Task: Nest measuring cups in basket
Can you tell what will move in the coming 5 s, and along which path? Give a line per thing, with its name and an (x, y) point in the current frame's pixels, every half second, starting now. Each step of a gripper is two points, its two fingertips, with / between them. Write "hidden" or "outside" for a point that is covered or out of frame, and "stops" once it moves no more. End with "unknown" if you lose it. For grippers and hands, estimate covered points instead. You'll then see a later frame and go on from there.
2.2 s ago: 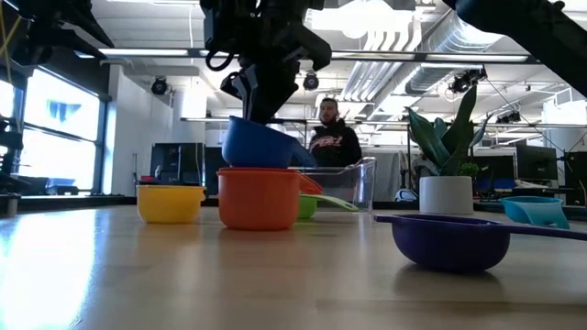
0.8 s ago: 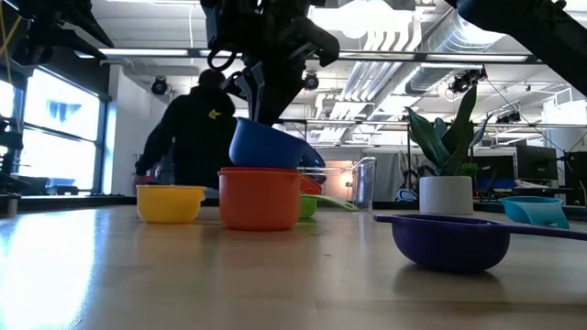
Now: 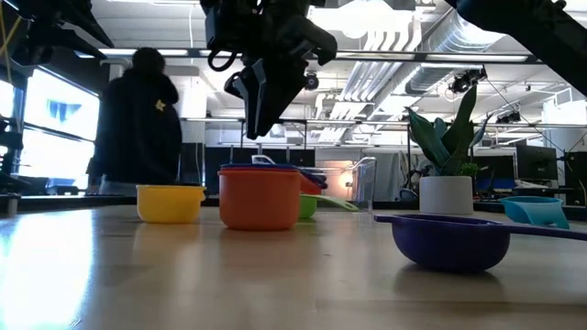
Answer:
yellow measuring cup: (171, 204) (171, 204) (171, 204) (171, 204) (171, 204) (171, 204) (171, 204) (179, 204) (175, 190) (143, 135) (116, 102)
robot's right gripper: (260, 135)/(252, 138) (213, 123)/(214, 127) (172, 105)/(182, 114) (172, 124)/(183, 134) (166, 132)/(179, 140) (189, 167)/(203, 173) (196, 189)/(210, 194) (199, 201)/(208, 204) (199, 199)/(200, 199) (169, 142)/(169, 142) (156, 124)/(156, 124)

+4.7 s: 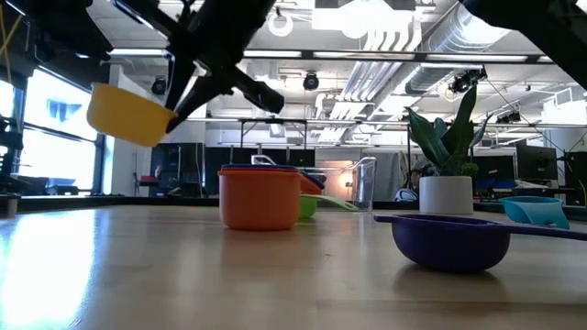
yellow measuring cup: (129, 115) (107, 94) (120, 73) (200, 97) (253, 116) (260, 129) (264, 142) (264, 156) (263, 170) (262, 179) (260, 179)
robot's right gripper: (164, 130)/(164, 130) (141, 112)/(141, 112) (149, 90)/(149, 90) (261, 92)/(261, 92) (277, 124)/(277, 124) (287, 133)/(287, 133) (289, 146)/(289, 146) (289, 146)/(292, 146) (283, 146)/(296, 147) (306, 151)/(319, 151) (303, 170)/(316, 170)

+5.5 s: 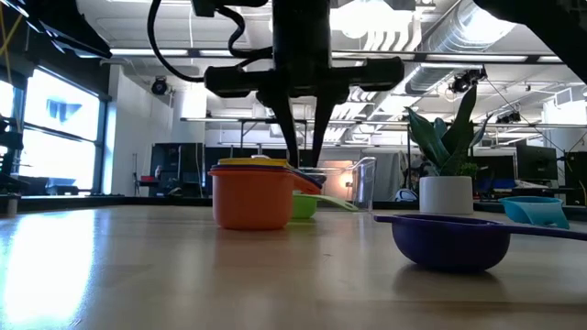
blue measuring cup: (258, 187) (248, 187) (239, 187) stops
orange measuring cup: (257, 198) (247, 197) (237, 197) stops
yellow measuring cup: (258, 179) (247, 179) (237, 179) stops
robot's left gripper: (112, 58)/(110, 54) (112, 58)/(110, 54) (112, 58)/(110, 54) (108, 53)/(105, 47) (120, 54)/(120, 45) (147, 40)/(145, 28) (158, 67)/(153, 54) (170, 106)/(163, 96) (205, 127)/(198, 118) (201, 112)/(194, 103) (169, 84)/(166, 79)
robot's right gripper: (300, 169)/(313, 169) (278, 169)/(292, 170) (256, 166)/(269, 168) (271, 139)/(283, 140) (290, 135)/(297, 137) (301, 139)/(305, 141) (295, 158)/(298, 161) (294, 190)/(298, 192) (297, 189)/(300, 191) (303, 167)/(307, 168) (340, 157)/(342, 158)

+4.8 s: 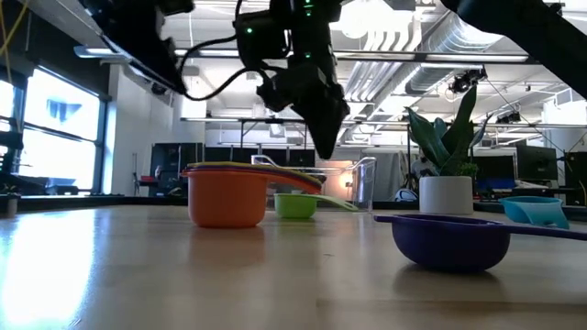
green measuring cup: (303, 204) (303, 204) (303, 204) (303, 204) (303, 204) (303, 204) (300, 192) (281, 152) (250, 101) (230, 116) (242, 147)
robot's left gripper: (189, 92)/(185, 86) (138, 78)/(134, 74) (127, 79)/(124, 76) (132, 83)/(131, 81) (135, 86)/(135, 85) stops
robot's right gripper: (325, 159)/(328, 160) (348, 146)/(353, 147) (327, 158)/(334, 161) (303, 160)/(317, 165) (307, 190)/(320, 192) (306, 199)/(314, 201) (310, 198)/(310, 198) (278, 147)/(278, 147) (250, 104)/(250, 104) (231, 120)/(231, 120) (241, 143)/(241, 143)

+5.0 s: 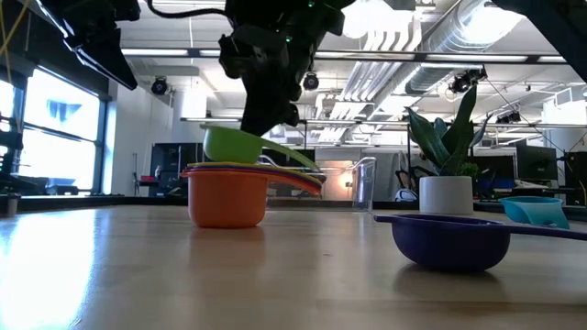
green measuring cup: (242, 148) (240, 143) (239, 173) stops
teal measuring cup: (535, 212) (535, 212) (535, 212) (535, 212) (535, 212) (535, 212) (535, 212) (537, 212) (543, 213) (517, 202) (450, 160)
robot's left gripper: (136, 88)/(136, 86) (136, 88)/(136, 86) (136, 88)/(136, 86) (136, 88)/(136, 86) (140, 86)/(140, 84) (149, 79)/(149, 78) stops
robot's right gripper: (241, 144)/(241, 144) (238, 141)/(238, 141) (234, 139)/(236, 142) (247, 138)/(252, 142) (332, 129)/(337, 131) (427, 121)/(432, 122) (502, 147)/(510, 147) (503, 186)/(520, 185) (507, 211)/(524, 210) (511, 208)/(512, 208) (436, 152)/(436, 152)

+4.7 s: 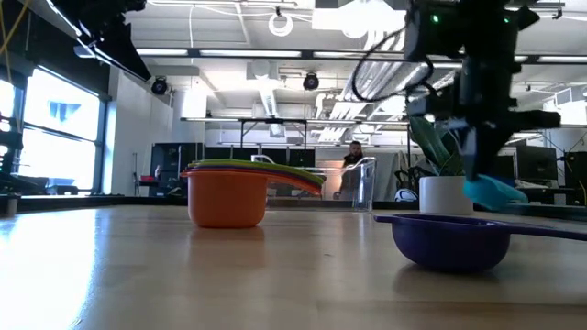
teal measuring cup: (491, 192) (415, 132) (341, 107) (287, 84) (264, 72) (251, 82) (246, 123) (249, 141) (245, 161) (242, 172) (242, 172)
robot's left gripper: (149, 79)/(150, 78) (147, 80)/(147, 78) (138, 82)/(138, 77) (124, 87)/(125, 81) stops
robot's right gripper: (472, 184)/(472, 184) (397, 122)/(397, 122) (327, 94)/(327, 94) (268, 68)/(268, 68) (257, 53)/(257, 53) (250, 72)/(250, 72) (247, 115)/(247, 115) (251, 136)/(251, 136) (250, 146)/(248, 144) (251, 144)/(247, 142) (263, 118)/(264, 119)

